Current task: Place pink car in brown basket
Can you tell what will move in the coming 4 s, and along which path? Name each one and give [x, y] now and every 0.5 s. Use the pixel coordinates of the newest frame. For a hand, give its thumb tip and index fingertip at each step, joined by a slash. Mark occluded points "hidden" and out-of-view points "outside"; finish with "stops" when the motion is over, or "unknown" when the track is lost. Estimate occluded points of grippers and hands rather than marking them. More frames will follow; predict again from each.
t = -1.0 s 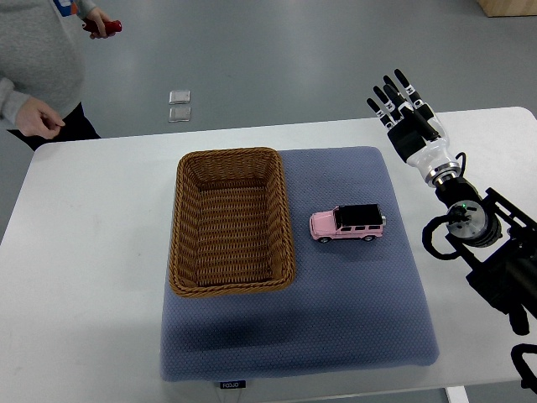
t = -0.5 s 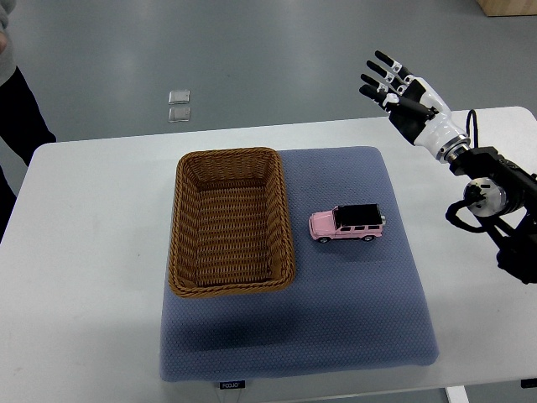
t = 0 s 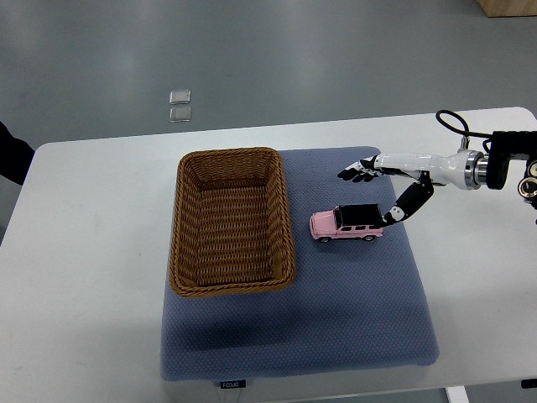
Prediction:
pink toy car with black roof: [347, 223] [347, 223] [351, 208] [354, 193] [350, 162] [277, 182] [245, 198] [239, 211] [237, 216]
black and white robot hand: [378, 225]/[344, 177] [367, 238]/[341, 190] [369, 222]/[347, 180] [372, 207]/[353, 171] [368, 175]/[349, 141] [296, 193]/[278, 159] [266, 188]/[249, 145] [263, 166]/[249, 109] [336, 122]/[328, 72]

